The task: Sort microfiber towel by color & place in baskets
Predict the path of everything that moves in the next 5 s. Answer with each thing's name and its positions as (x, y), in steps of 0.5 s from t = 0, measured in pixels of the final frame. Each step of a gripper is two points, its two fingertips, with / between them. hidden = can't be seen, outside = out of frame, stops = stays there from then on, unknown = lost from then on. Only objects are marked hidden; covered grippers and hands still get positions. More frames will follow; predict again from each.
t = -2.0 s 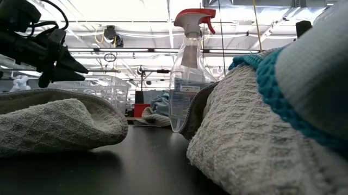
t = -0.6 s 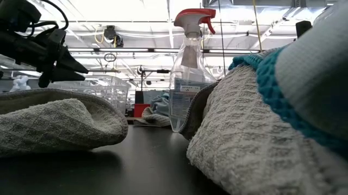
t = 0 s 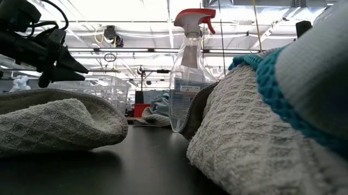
gray microfiber towel: (55, 122) (55, 122) (55, 122) (55, 122) (55, 122) (55, 122) (56, 123) (57, 123) (61, 123) (65, 124) (70, 123)
robot's left gripper: (85, 78)/(87, 72) (84, 79)/(87, 73) (86, 77)/(88, 70) (93, 31)/(88, 18) (70, 37)/(49, 14) (47, 69)/(4, 47) (41, 115)/outside (9, 103)/(7, 103) (46, 60)/(41, 58) (73, 103)/(25, 89) (47, 133)/(35, 131)

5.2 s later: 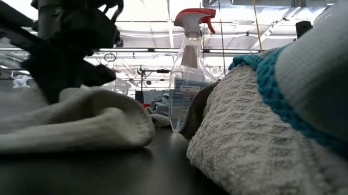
gray microfiber towel: (75, 120) (110, 73) (108, 40) (102, 61) (95, 81) (89, 102) (87, 107) stops
robot's left gripper: (58, 111)/(56, 110) (118, 34)/(118, 33) (112, 14)/(112, 15) (102, 43)/(103, 43) (97, 67)/(97, 67) (95, 71)/(96, 71) (114, 53)/(117, 50) (139, 42)/(140, 36) (147, 49)/(147, 42) (150, 48)/(150, 41) (154, 54)/(156, 49)

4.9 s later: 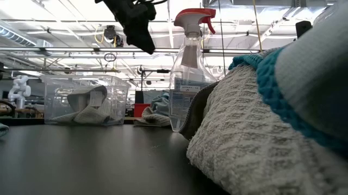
blue microfiber towel: (165, 105) (165, 105) (165, 105) (165, 105) (166, 103) (164, 87) (161, 76) (160, 64) (160, 52) (160, 40) (157, 31)
robot's left gripper: (152, 52)/(154, 48) (157, 71)/(160, 69) (161, 89)/(166, 88) (165, 99)/(168, 99) (168, 85)/(168, 85) (164, 54)/(164, 54) (161, 41)/(161, 41) (164, 23)/(164, 23) (160, 13)/(160, 13) outside outside
robot's right gripper: (269, 63)/(271, 71) (269, 63)/(271, 71) (269, 62)/(271, 72) (269, 62)/(271, 72) (269, 62)/(271, 72) (269, 62)/(271, 72) (269, 62)/(271, 72) (269, 46)/(270, 57) (277, 29)/(276, 40) outside/(268, 7) outside

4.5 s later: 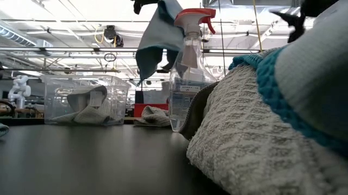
blue microfiber towel: (160, 40) (157, 31) (154, 22) (150, 13) (148, 5) (150, 8) (170, 7) hidden hidden hidden hidden
robot's right gripper: outside/(268, 7) outside outside/(196, 3) outside/(173, 7) outside outside outside outside outside outside outside

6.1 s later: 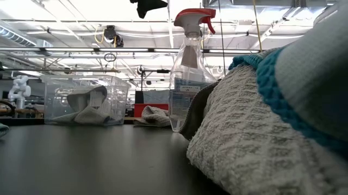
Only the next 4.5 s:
robot's left gripper: (166, 3)/outside outside outside outside outside (86, 1)/outside (96, 4)/outside (99, 6)/outside stops
robot's right gripper: outside outside outside outside outside outside (296, 46)/(297, 52) (288, 80)/(296, 84) (294, 108)/(299, 106) (305, 137)/(309, 136)

